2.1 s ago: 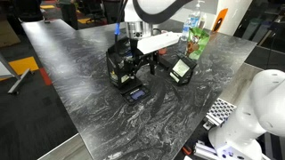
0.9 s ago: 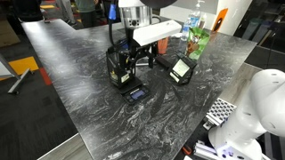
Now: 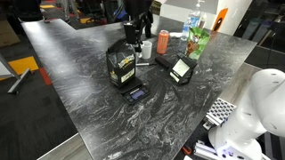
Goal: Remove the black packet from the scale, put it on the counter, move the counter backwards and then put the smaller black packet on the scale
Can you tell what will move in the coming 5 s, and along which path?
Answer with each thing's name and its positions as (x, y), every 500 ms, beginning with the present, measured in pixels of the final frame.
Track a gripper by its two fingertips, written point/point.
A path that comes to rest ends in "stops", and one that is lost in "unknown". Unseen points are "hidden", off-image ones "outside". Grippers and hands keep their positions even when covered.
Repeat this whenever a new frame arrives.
large black coffee packet: (121, 64) (121, 64) (121, 64) (121, 64) (121, 63) (120, 63) (123, 63) (130, 55) (145, 45) (154, 51) (152, 59)
gripper: (147, 37)/(139, 51) (141, 37)/(138, 50) (137, 35)/(137, 48) (132, 29)/(140, 40) (111, 34)/(124, 44) (108, 49)/(116, 53) (118, 53)/(119, 54) (125, 43)/(125, 43) (142, 34)/(142, 35) (150, 41)/(150, 41) (150, 48)/(150, 48)

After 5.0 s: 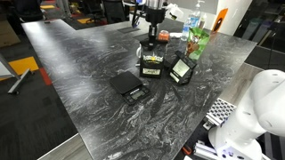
black digital scale: (130, 87) (130, 87) (130, 87) (130, 87) (130, 87) (130, 87) (130, 87) (130, 87) (130, 87) (130, 87) (136, 93)
gripper: (150, 48)/(150, 48) (151, 35)/(150, 41) (139, 11)/(142, 24) (118, 18)/(117, 32) (114, 36)/(111, 47) (114, 37)/(109, 47) (117, 45)/(108, 54) (115, 58)/(104, 65) (115, 66)/(102, 73) (116, 77)/(101, 84) (119, 84)/(103, 90)

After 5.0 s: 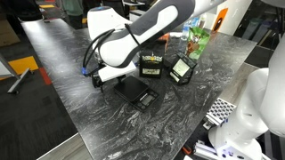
black digital scale: (136, 93) (148, 102) (153, 105) stops
gripper: (119, 84)/(103, 90) (126, 92)/(109, 100) (131, 89)/(115, 98) (123, 59)/(109, 70) (132, 40)/(117, 50) (157, 32)/(140, 39) (174, 36)/(157, 42) (181, 30)/(163, 34) (194, 38)/(176, 40) (199, 45)/(182, 49) (191, 51)/(177, 56)

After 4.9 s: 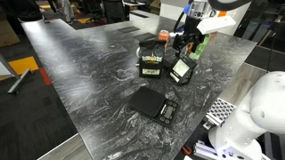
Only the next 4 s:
small black packet with white label: (182, 69) (182, 69) (181, 70) (180, 70) (175, 72) (166, 75) (158, 78) (154, 81) (152, 85)
gripper: (192, 51)/(178, 56) (187, 55)/(175, 59) (185, 62)/(177, 65) (181, 64)/(180, 64) (185, 61)/(184, 61) (181, 55)/(180, 56) (163, 64)/(162, 65) (157, 74)/(156, 75) (153, 77)/(152, 78)

